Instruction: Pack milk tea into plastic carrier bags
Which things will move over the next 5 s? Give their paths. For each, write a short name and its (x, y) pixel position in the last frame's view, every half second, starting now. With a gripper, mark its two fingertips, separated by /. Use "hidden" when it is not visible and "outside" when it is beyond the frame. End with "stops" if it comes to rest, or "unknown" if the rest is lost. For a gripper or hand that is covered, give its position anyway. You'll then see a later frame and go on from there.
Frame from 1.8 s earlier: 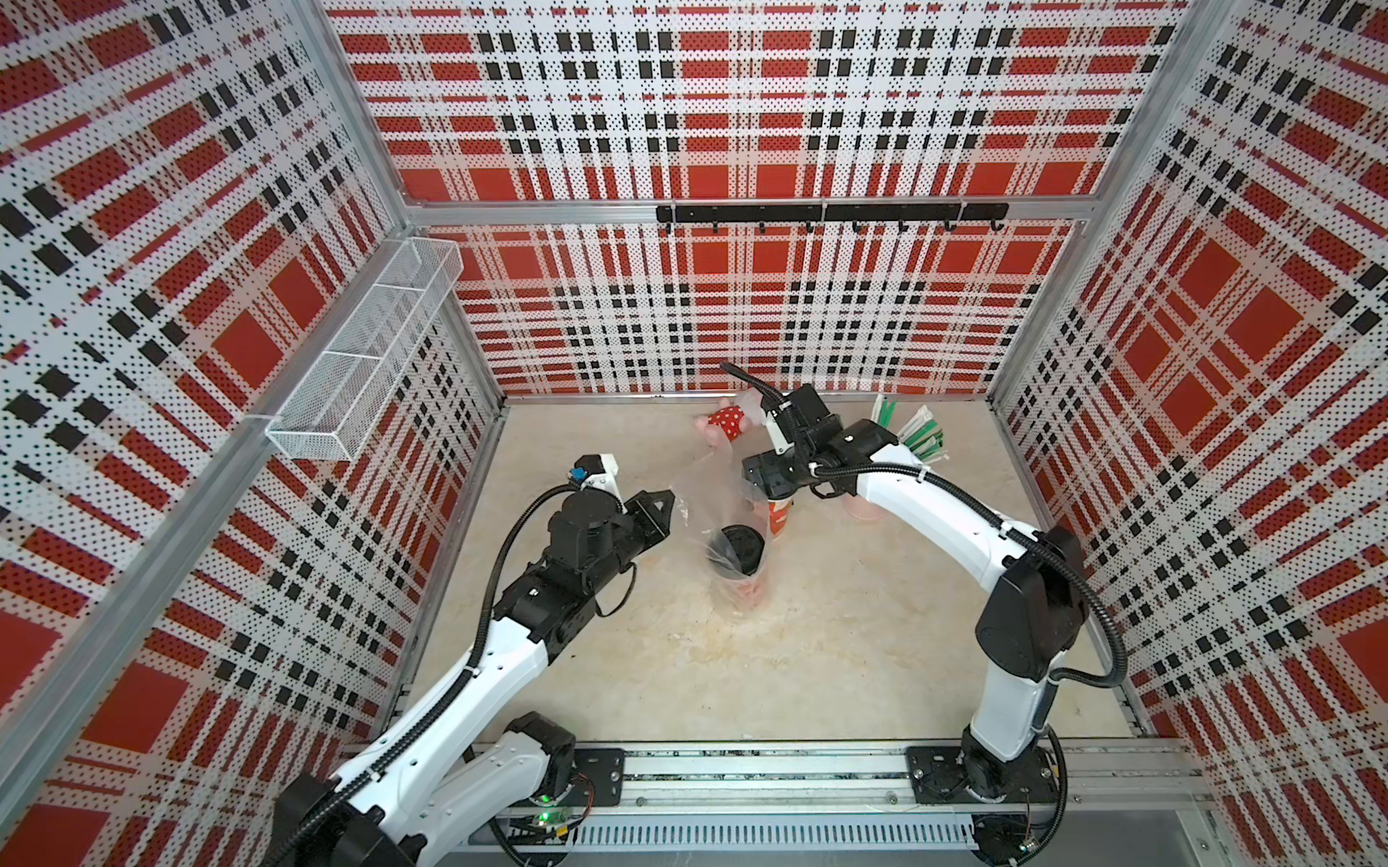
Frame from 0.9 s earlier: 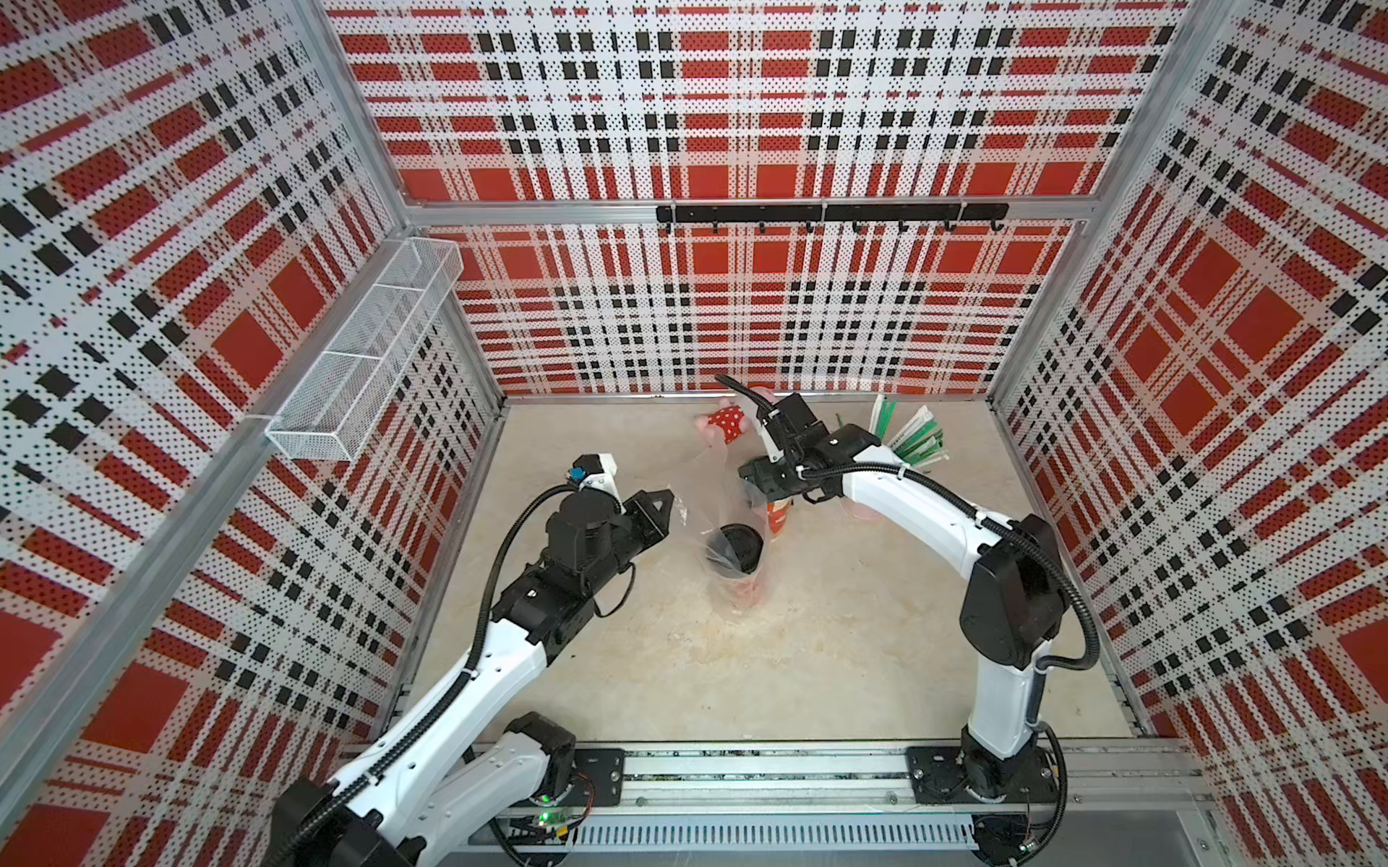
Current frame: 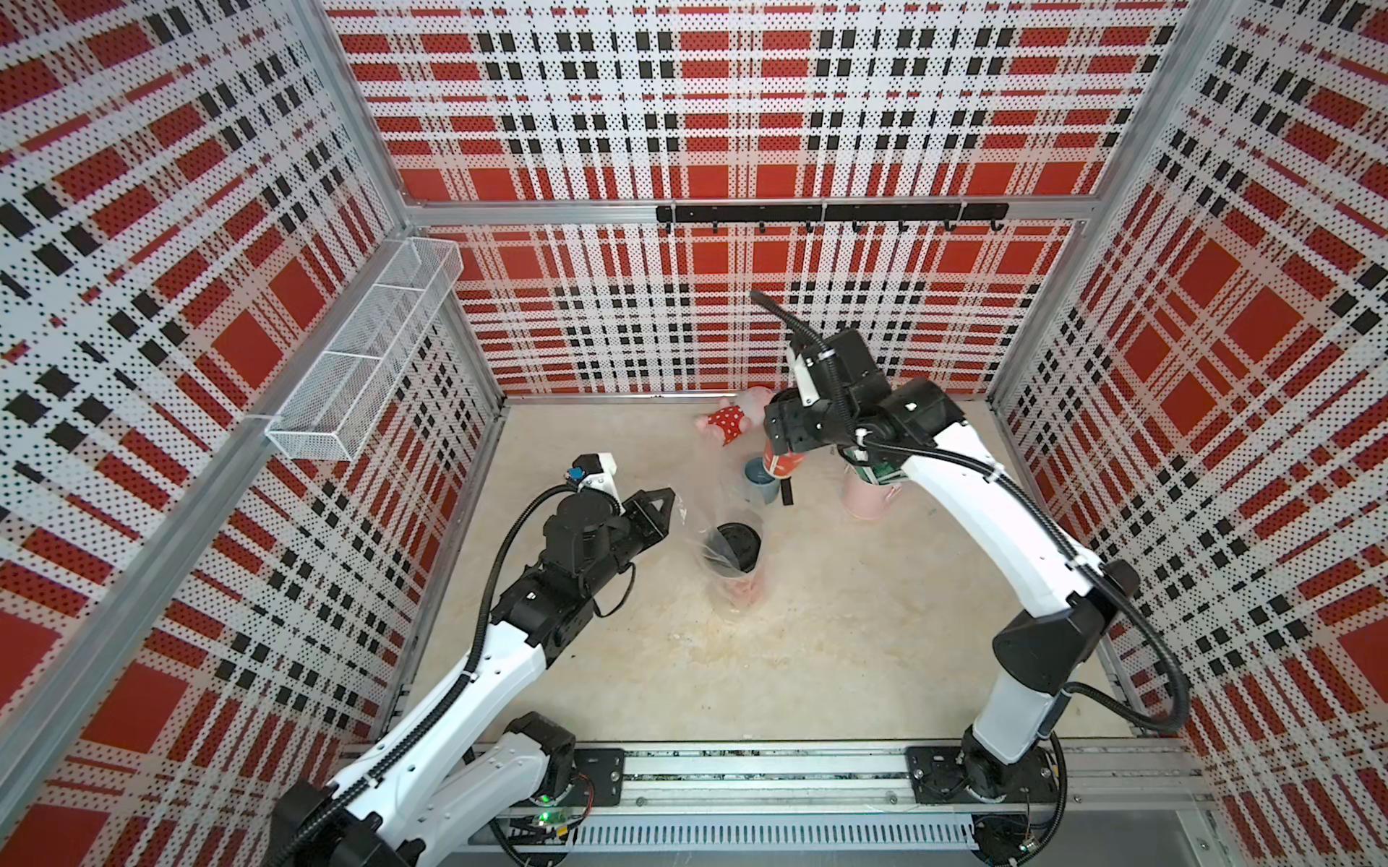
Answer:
red milk tea cup with black lid: (785, 440) (720, 420) (709, 460) (699, 463) (699, 467) (692, 473) (692, 494) (690, 512) stops
robot's right gripper: (767, 426)/(820, 413) (714, 418)/(767, 393) (697, 459)/(745, 433) (689, 463)/(736, 438) (684, 462)/(731, 438) (679, 472)/(724, 447) (672, 490)/(716, 466) (671, 505)/(717, 479) (669, 506)/(718, 479) (681, 476)/(734, 448) (710, 493)/(748, 476)

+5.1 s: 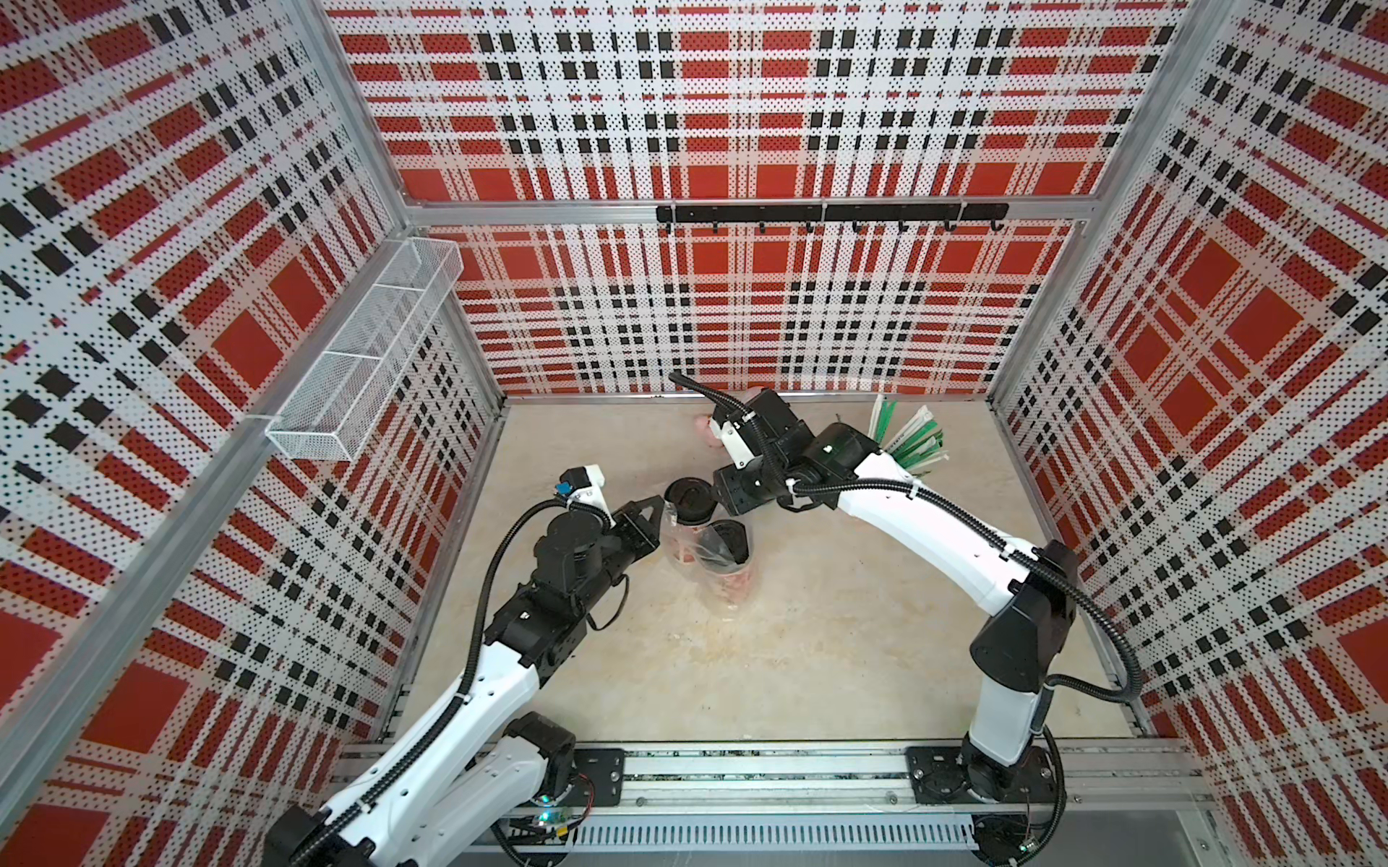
white wrapped straw: (872, 447) (872, 447) (872, 447) (872, 447) (872, 447) hidden (872, 447) (872, 446) (873, 443) (875, 433) (764, 453)
robot's left gripper: (660, 501)/(660, 500) (667, 482)/(668, 481) (682, 477)/(683, 477) (678, 503)/(678, 502) (670, 504)/(670, 504) stops
robot's right gripper: (715, 494)/(740, 482) (730, 488)/(731, 488) (746, 498)/(748, 498) (740, 516)/(750, 513) (741, 491)/(775, 481) (873, 466)/(899, 465) (857, 459)/(877, 456) (853, 456)/(868, 453) (868, 434)/(873, 433) (907, 389)/(910, 389) (793, 424)/(795, 422)

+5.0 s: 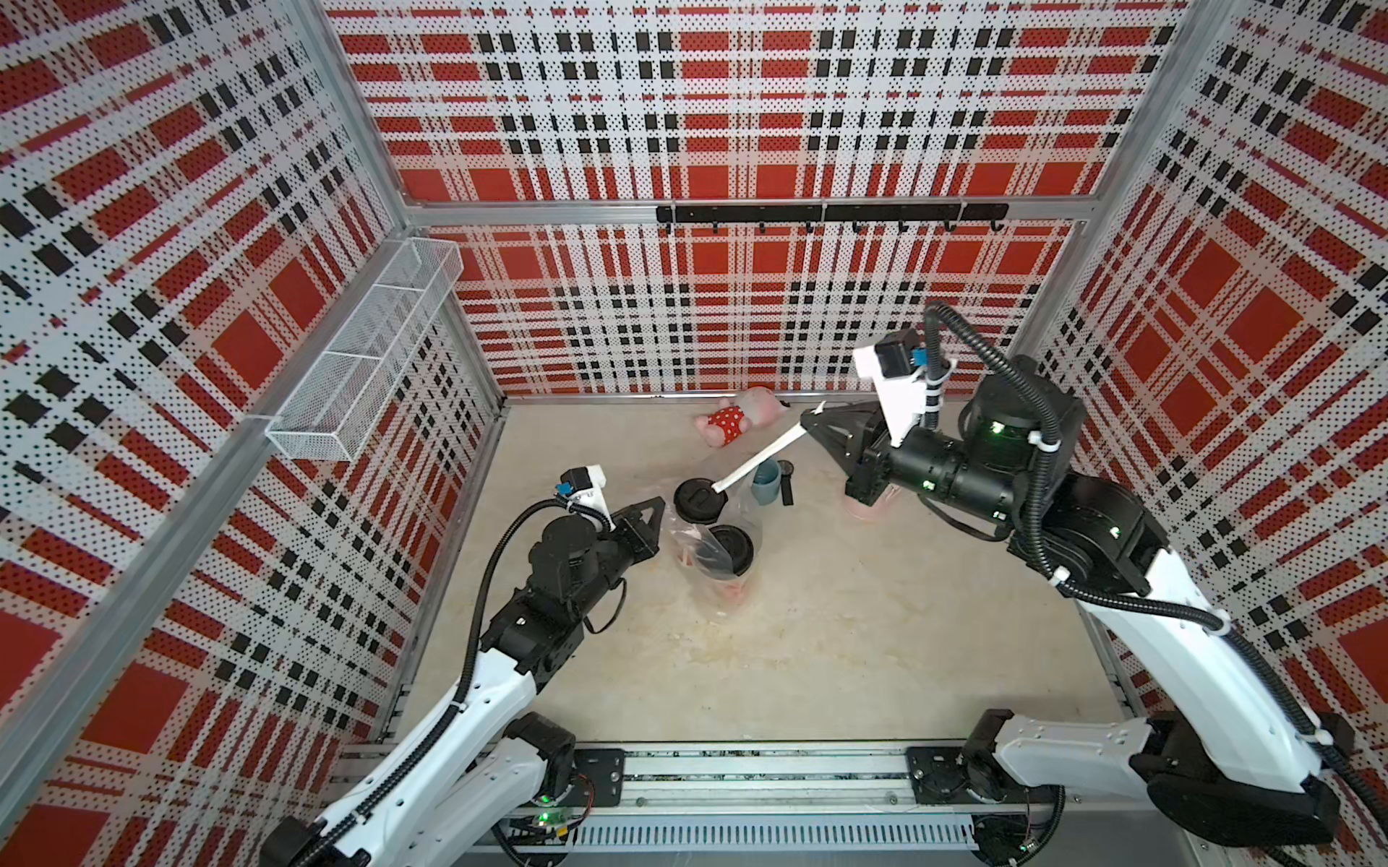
white wrapped straw: (766, 451) (747, 489) (741, 515) (747, 517) (752, 530) (749, 549) (741, 572) stops
robot's right gripper: (802, 419)/(804, 417) (767, 456)/(769, 454) (762, 474)/(764, 472) (764, 468)/(765, 467) (762, 476)/(764, 475) (752, 501)/(754, 500) (747, 506)/(765, 486) (834, 456)/(862, 449) (843, 450)/(865, 446) (833, 451)/(851, 446) (840, 448)/(845, 446)

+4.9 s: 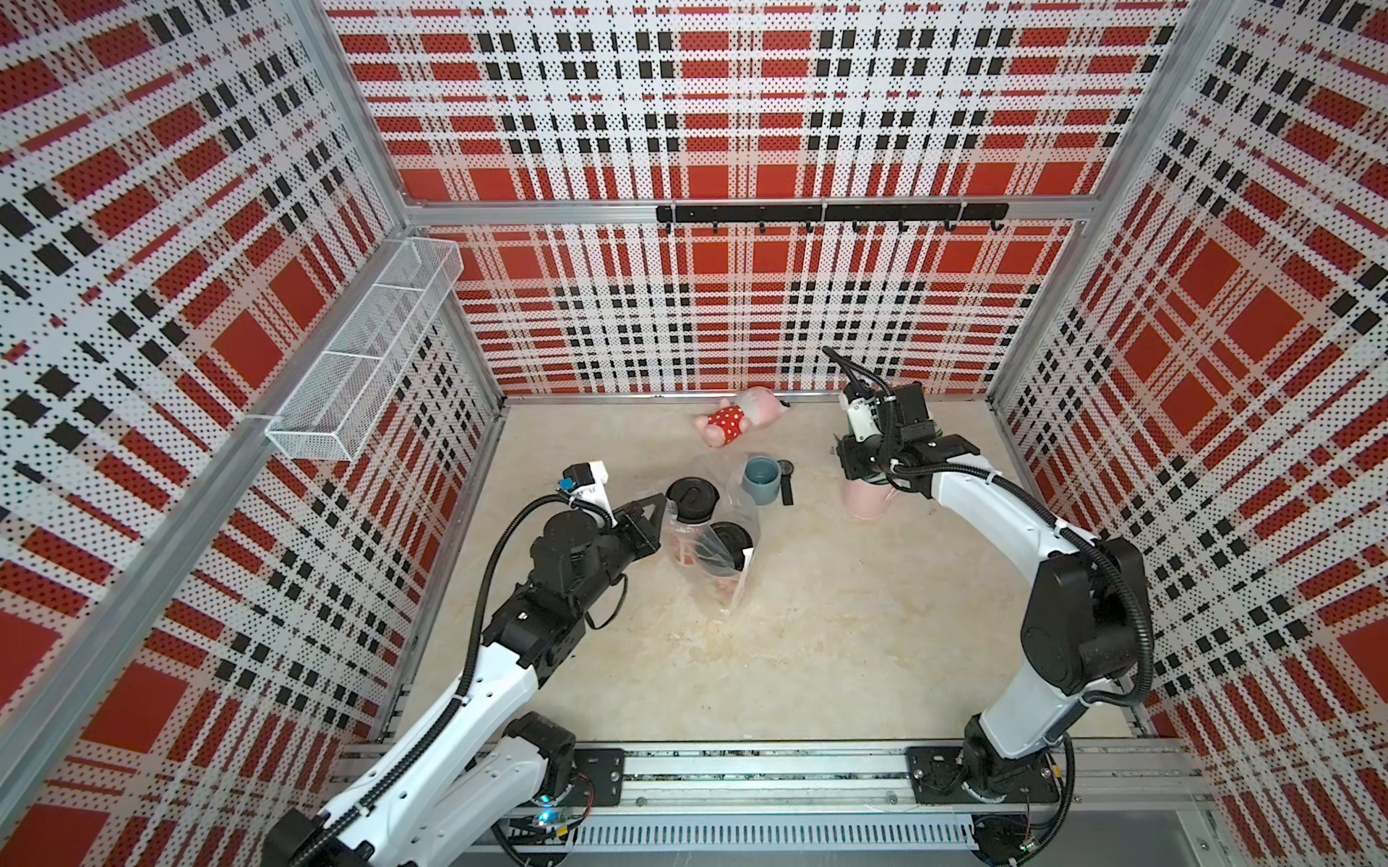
robot's right gripper: (838, 450)/(846, 448) (847, 444)/(851, 442) (859, 444)/(863, 443) (862, 440)/(869, 438) (866, 440)/(886, 436) (878, 443)/(905, 444) (870, 447)/(891, 450) (884, 429)/(891, 429) (889, 428)/(892, 428) (893, 417)/(899, 417) (886, 431)/(909, 432)

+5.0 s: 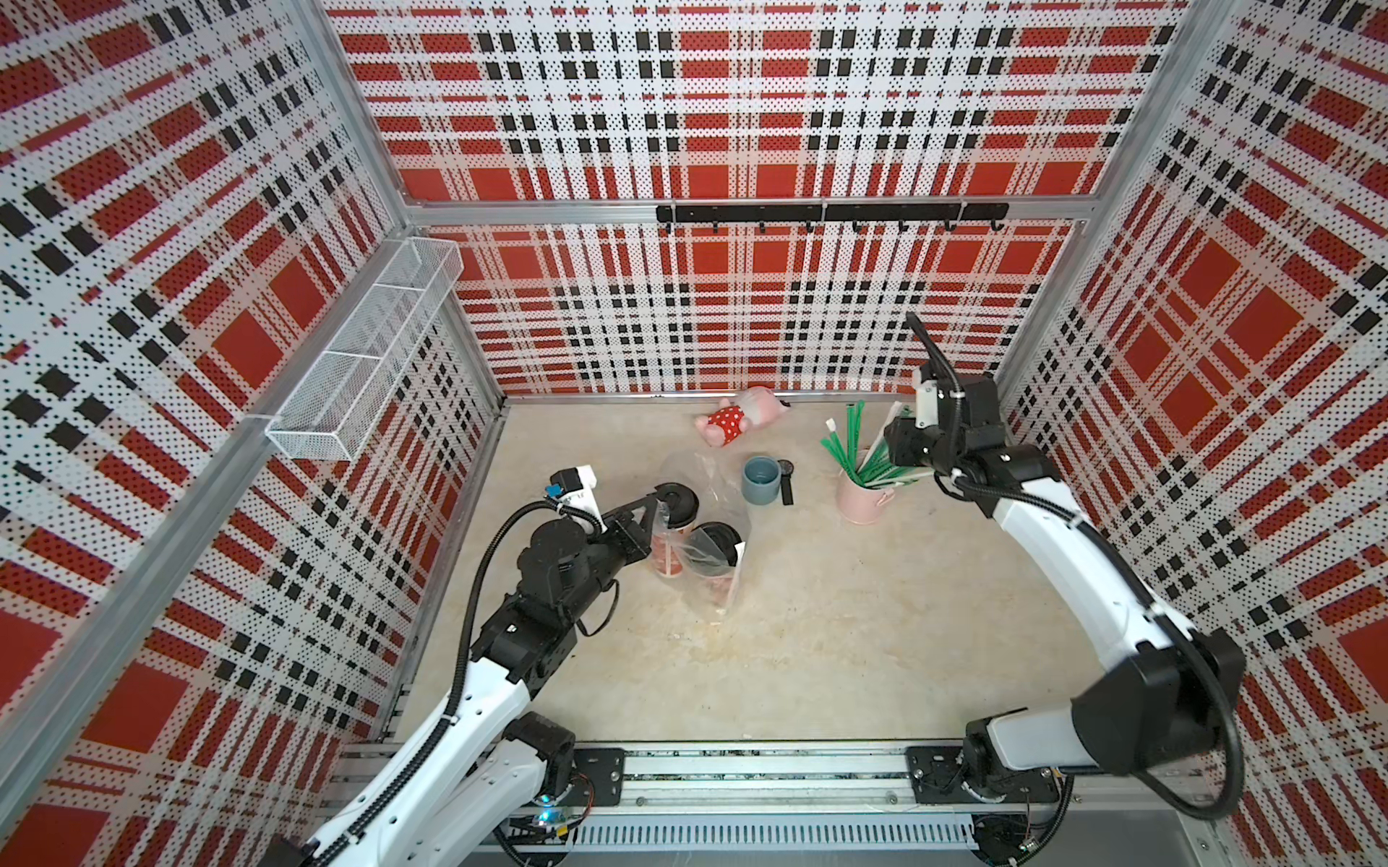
green wrapped straw: (881, 460) (881, 456) (879, 457) (878, 457) (876, 455) (878, 442) (865, 414) (744, 453) (705, 488) (692, 500) (688, 504)
robot's right gripper: (886, 431)/(909, 432) (886, 462)/(911, 463) (879, 460)/(899, 462) (875, 444)/(890, 446) (881, 436)/(884, 436) (905, 394)/(908, 394) (888, 383)/(891, 383) (766, 419)/(769, 418) (717, 450)/(719, 449) (700, 467)/(702, 466) (696, 465)/(698, 464)

